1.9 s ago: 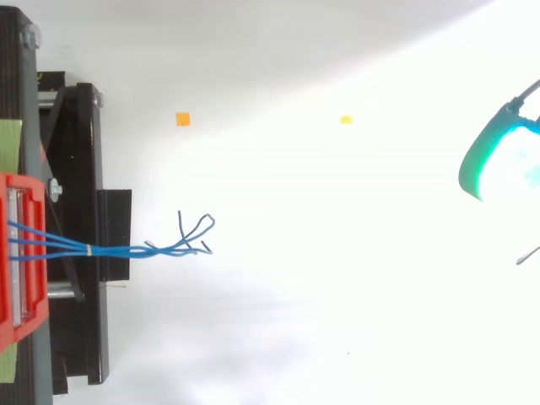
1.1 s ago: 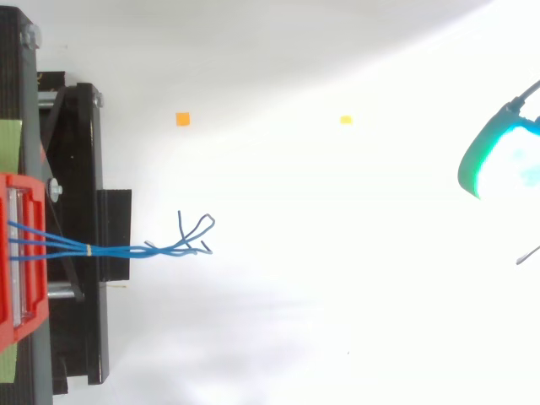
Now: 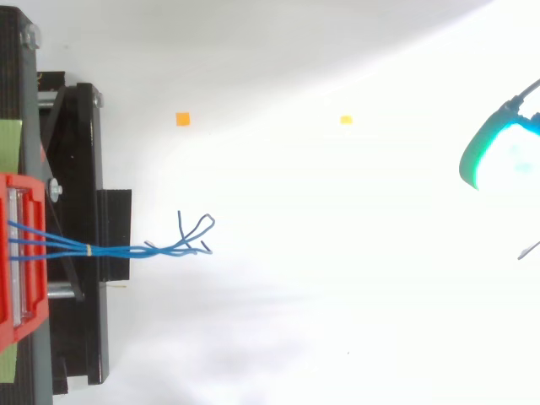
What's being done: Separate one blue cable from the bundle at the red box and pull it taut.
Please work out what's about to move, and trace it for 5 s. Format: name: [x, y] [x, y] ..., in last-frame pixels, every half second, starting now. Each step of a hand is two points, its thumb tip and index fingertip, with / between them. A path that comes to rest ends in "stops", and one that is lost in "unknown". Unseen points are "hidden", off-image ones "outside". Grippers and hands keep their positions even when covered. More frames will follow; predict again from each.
robot hand with glowing fingertips: [538, 302]/[491, 189] [468, 280]/[353, 170] [354, 240]/[266, 142] [315, 227]/[230, 129] [265, 235]/[188, 146] [208, 258]/[143, 185] [167, 281]/[111, 224] [159, 289]/[109, 242] [153, 318]/[111, 272] [154, 308]/[113, 266] [146, 295]/[114, 261]

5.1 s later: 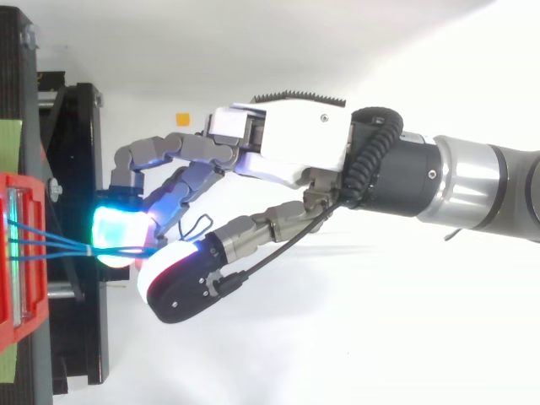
long blue cable: [118, 245] [122, 249] [127, 253] [130, 247] [131, 246] [131, 248] [131, 251] stops
blue cable: [110, 247] [113, 252] [116, 256] [118, 249] [118, 247] [118, 249] [119, 254] stops
blue cable: [112, 254] [115, 258] [118, 262] [120, 255] [121, 252] [121, 254] [121, 258] stops
small beige cable band: [89, 251] [90, 254] [92, 258] [90, 250] [89, 248] [89, 250] [88, 253] [94, 257] [98, 258] [100, 257] [103, 257]
robot hand with glowing fingertips: [144, 293]/[114, 261] [140, 298]/[112, 271] [136, 304]/[111, 281] [126, 291]/[106, 275] [117, 285]/[100, 274] [108, 285]/[93, 277] [99, 295]/[84, 280] [102, 304]/[91, 285] [105, 304]/[95, 286] stops

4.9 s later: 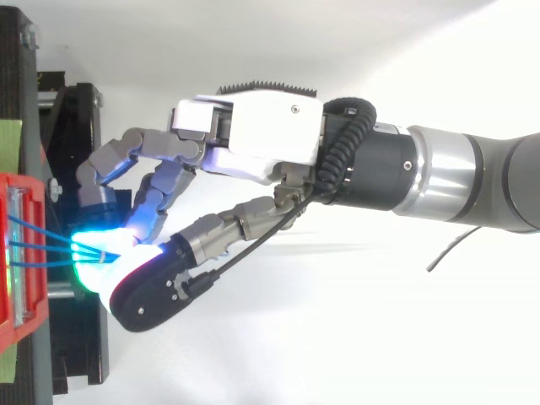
long blue cable: [131, 253] [131, 255] [131, 256] [131, 256] [131, 257] [131, 258] [132, 256] [134, 260] stops
blue cable: [120, 256] [120, 256] [120, 256] [120, 256] [120, 257] [120, 257] [120, 257] [120, 260] [119, 266] [118, 274] [118, 272]
blue cable: [121, 261] [121, 263] [121, 264] [121, 264] [121, 266] [121, 267] [121, 268] [121, 282] [120, 298] [120, 295] [119, 289]
small beige cable band: [102, 256] [105, 258] [107, 259] [107, 259] [111, 260] [112, 262] hidden hidden hidden hidden hidden
robot hand with glowing fingertips: [108, 301]/[99, 285] [107, 306]/[98, 286] [108, 308]/[96, 287] [103, 293]/[93, 288] [110, 308]/[95, 288] [110, 307]/[96, 290] [100, 294]/[98, 290] [104, 305]/[99, 292] [118, 326]/[99, 295] [127, 331]/[101, 295] [102, 285]/[101, 295]

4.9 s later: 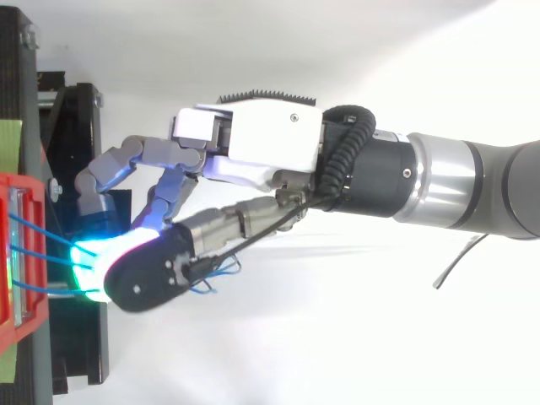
long blue cable: [133, 262] [137, 265] [137, 270] [137, 265] [142, 264] [145, 265] [147, 267] [147, 266] [148, 260] [150, 253] [152, 246]
blue cable: [118, 271] [118, 275] [116, 298] [116, 297] [116, 296] [114, 301] stops
blue cable: [119, 289] [119, 289] [117, 308] [117, 306] [117, 305] [116, 311] stops
robot hand with glowing fingertips: [104, 283]/[100, 295] [97, 295]/[101, 296] [125, 332]/[108, 298] [111, 289]/[111, 300] [107, 296]/[121, 298] [126, 321]/[127, 298] [132, 327]/[130, 297] [117, 309]/[127, 299] [113, 305]/[129, 291] [110, 291]/[125, 284] [107, 278]/[122, 276]

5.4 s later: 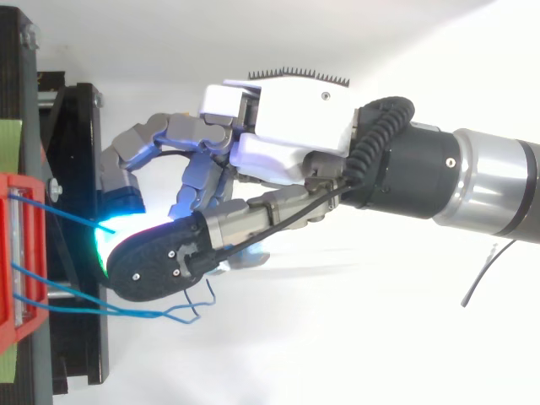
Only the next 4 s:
long blue cable: [152, 240] [157, 233] [166, 227] [178, 219] [197, 202] [204, 196] stops
robot hand with glowing fingertips: [107, 268]/[122, 271] [112, 262]/[127, 267] [127, 255]/[141, 260] [151, 252]/[164, 252] [203, 231]/[213, 234] [224, 223]/[233, 227] stops

